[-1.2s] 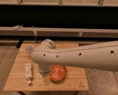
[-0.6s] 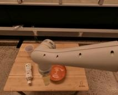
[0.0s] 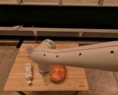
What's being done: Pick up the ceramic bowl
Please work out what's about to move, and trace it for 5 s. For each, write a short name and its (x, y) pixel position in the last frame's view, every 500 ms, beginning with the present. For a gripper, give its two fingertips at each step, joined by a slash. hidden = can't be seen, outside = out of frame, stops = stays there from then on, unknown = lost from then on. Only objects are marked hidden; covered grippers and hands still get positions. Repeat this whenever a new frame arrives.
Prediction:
orange ceramic bowl: (56, 72) (56, 72) (56, 72) (56, 72) (56, 72) (56, 72) (56, 72) (57, 71) (57, 70) (58, 68) (58, 64)
robot's right gripper: (43, 69)/(49, 85) (43, 69)/(49, 85) (43, 69)/(49, 85) (45, 69)/(51, 85) (50, 73)/(55, 87) (54, 74)/(59, 88) (56, 77)/(59, 88) (59, 80)/(60, 83) (61, 78)/(61, 79) (61, 76)/(62, 76) (62, 71)/(62, 71)

